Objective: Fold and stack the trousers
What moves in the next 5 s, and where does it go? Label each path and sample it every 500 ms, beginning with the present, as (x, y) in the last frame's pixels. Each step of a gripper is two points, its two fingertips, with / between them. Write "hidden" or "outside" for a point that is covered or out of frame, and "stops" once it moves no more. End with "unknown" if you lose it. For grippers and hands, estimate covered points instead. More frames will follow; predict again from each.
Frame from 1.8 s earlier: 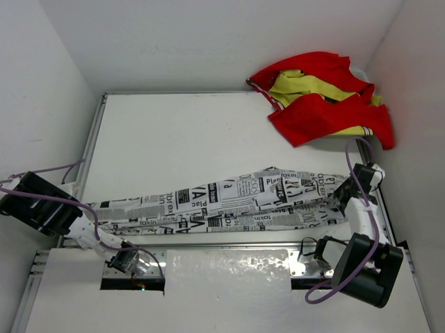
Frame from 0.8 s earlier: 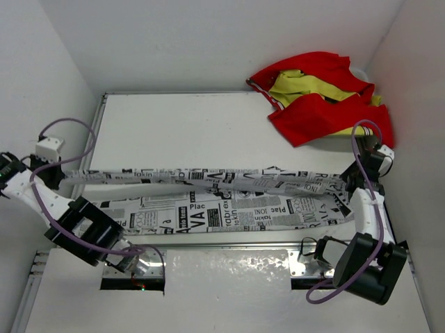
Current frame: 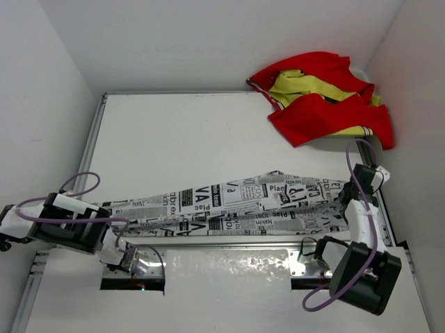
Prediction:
newspaper-print trousers: (235, 208) (235, 211) (235, 211) (237, 196) (238, 189) (238, 189) (225, 186) (221, 183) (233, 181) (245, 182) (250, 184)
robot's left gripper: (73, 230)/(73, 230) (52, 233)/(67, 241) (73, 216)/(89, 221) (84, 202)/(99, 204) (69, 181)/(86, 180) (88, 203)/(104, 201) (90, 192)/(91, 192) (86, 171)/(86, 171) (172, 129)/(172, 129) (230, 145)/(230, 145) (241, 156)/(249, 162)
robot's right gripper: (350, 198)/(350, 198) (354, 190)/(371, 207) (320, 185)/(328, 189) (315, 186)/(322, 190) (319, 170)/(331, 175) (327, 180)/(339, 188) (330, 182)/(343, 189) (328, 185)/(342, 192) (320, 185)/(334, 192) (316, 188)/(330, 195) (316, 188)/(332, 195)

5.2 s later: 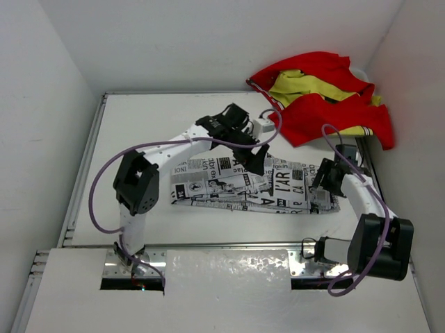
newspaper-print trousers: (252, 185) (252, 185) (252, 185) (252, 185) (252, 185) (253, 186) (226, 178) (212, 177) (221, 180) (228, 182) (233, 184)
robot's left gripper: (252, 161)/(262, 172) (166, 159)/(178, 161) (167, 177)/(180, 179) (178, 185)/(179, 185) (173, 185)/(179, 186) (175, 188)/(177, 188) (153, 160)/(153, 160) (176, 137)/(176, 137) (238, 168)/(238, 168) (257, 173)/(258, 175) (263, 150)/(269, 164)
robot's right gripper: (318, 185)/(334, 192) (284, 171)/(296, 172) (257, 179)/(270, 183) (261, 181)/(261, 181) (263, 185)/(263, 185) (267, 174)/(280, 177) (300, 185)/(317, 188) (273, 194)/(287, 197) (258, 183)/(271, 187) (267, 179)/(280, 184) (298, 152)/(314, 157)

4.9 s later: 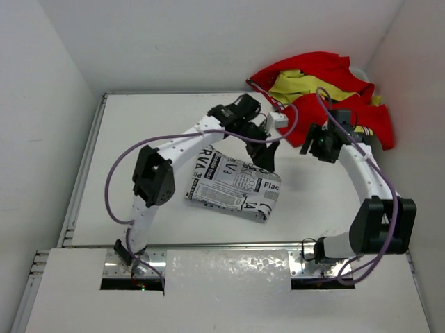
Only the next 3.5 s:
newspaper-print trousers: (233, 184) (233, 184) (246, 182) (280, 179) (293, 180) (294, 181) stops
robot's left gripper: (265, 154)/(272, 168) (154, 140)/(170, 142) (151, 143)/(168, 147) (151, 146)/(168, 151) (152, 150)/(168, 155) (152, 150)/(168, 155) (151, 150)/(168, 155) (148, 150)/(165, 155)
robot's right gripper: (301, 152)/(317, 157) (267, 200)/(279, 206) (284, 191)/(284, 191) (332, 178)/(336, 177) (343, 163)/(346, 163) (316, 202)/(316, 202) (328, 177)/(348, 191) (372, 186)/(392, 205)

